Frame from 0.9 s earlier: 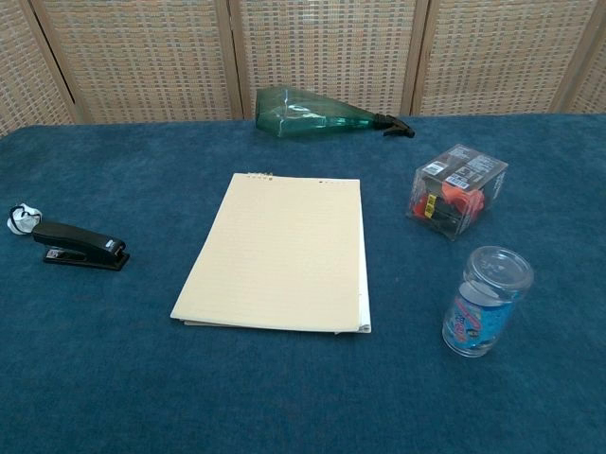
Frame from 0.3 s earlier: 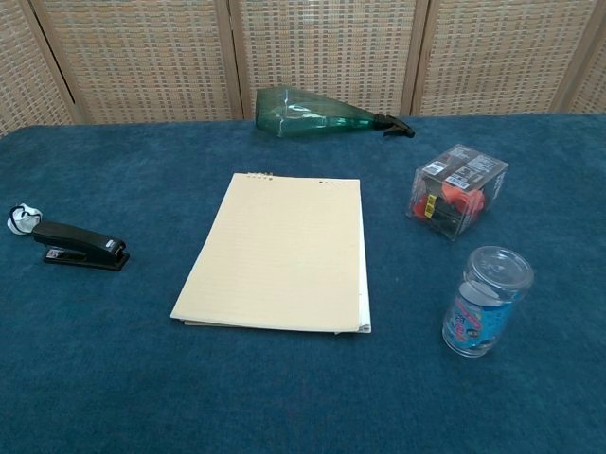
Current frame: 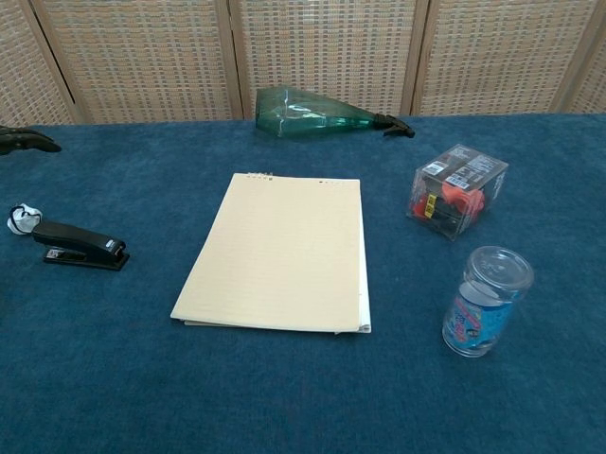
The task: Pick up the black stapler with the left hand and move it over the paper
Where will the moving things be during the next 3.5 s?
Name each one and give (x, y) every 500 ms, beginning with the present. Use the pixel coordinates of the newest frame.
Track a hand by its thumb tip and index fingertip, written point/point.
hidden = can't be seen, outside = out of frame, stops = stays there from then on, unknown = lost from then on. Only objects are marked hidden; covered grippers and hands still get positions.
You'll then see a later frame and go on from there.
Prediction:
black stapler: (81, 246) (81, 246) (81, 246) (81, 247) (104, 216) (168, 191) (227, 217) (238, 243)
left robot hand: (0, 206)/(60, 149) (44, 252)/(103, 205) (63, 265)/(111, 226) (74, 257)/(99, 230) (98, 225)/(119, 200) (163, 201)/(184, 176) (226, 227)/(245, 204) (238, 259)/(293, 188)

